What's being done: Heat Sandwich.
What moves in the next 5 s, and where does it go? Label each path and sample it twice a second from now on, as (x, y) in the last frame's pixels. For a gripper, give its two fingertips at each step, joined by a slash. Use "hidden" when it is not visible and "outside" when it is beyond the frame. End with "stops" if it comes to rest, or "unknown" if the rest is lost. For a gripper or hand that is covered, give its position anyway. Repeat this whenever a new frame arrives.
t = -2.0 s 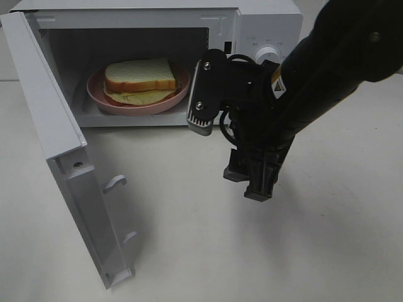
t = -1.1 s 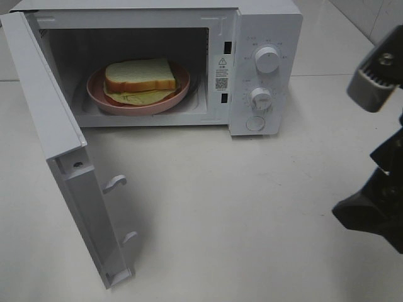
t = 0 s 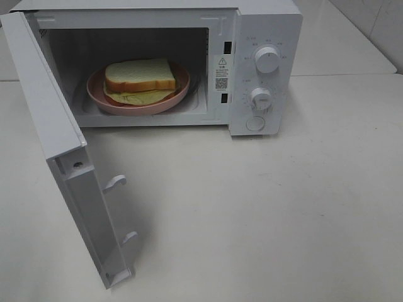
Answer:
white microwave door: (63, 140) (63, 140) (63, 140) (63, 140) (63, 140) (63, 140) (63, 140) (63, 140) (63, 140) (63, 140) (71, 136)

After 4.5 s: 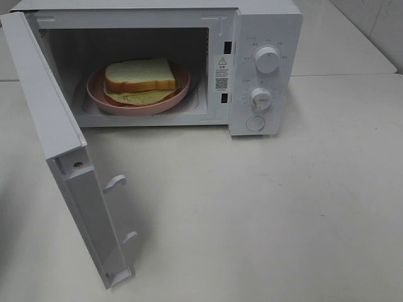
white microwave door: (63, 140) (71, 136) (80, 132) (92, 123) (119, 93) (129, 81) (129, 79) stops
left gripper: outside outside outside (51, 91)/(54, 97) (94, 79)/(98, 84) (116, 55)/(120, 60) (142, 40)/(146, 43) (170, 35)/(174, 39) (186, 36)/(190, 40) (187, 41)/(191, 45) (158, 52)/(163, 56)

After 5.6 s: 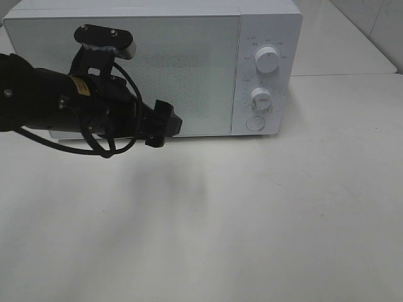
left gripper: (177, 120)/(179, 127) (144, 187)/(140, 196) outside outside outside outside outside outside outside outside outside

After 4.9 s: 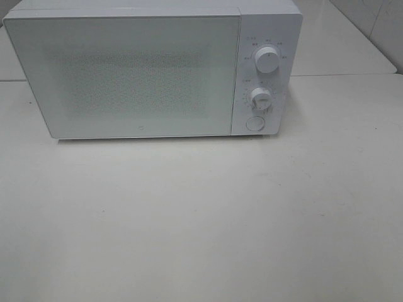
right gripper: outside outside outside outside (379, 86)/(385, 75) (357, 97)/(380, 92) (326, 104)/(358, 101) (293, 104)/(328, 103) (264, 105)/(302, 105) (254, 102)/(292, 102) (245, 99)/(283, 99)

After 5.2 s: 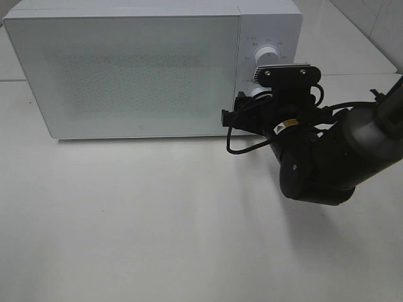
right gripper: (241, 98)/(279, 98) (244, 100)/(275, 100) (250, 99)/(271, 99) (250, 98)/(271, 101) (253, 93)/(269, 104) (258, 89)/(263, 108) (262, 87)/(259, 109) (261, 87)/(259, 109) (264, 84)/(259, 115) (266, 80)/(258, 121) (267, 79)/(260, 125)

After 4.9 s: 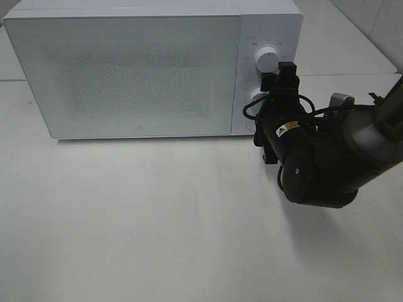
right gripper: (266, 77)/(258, 123) (271, 89)/(270, 131) (261, 121)/(276, 157) (245, 161)/(257, 185) (229, 201)/(238, 214) (274, 227)/(288, 245) (391, 240)/(401, 261) outside outside outside outside

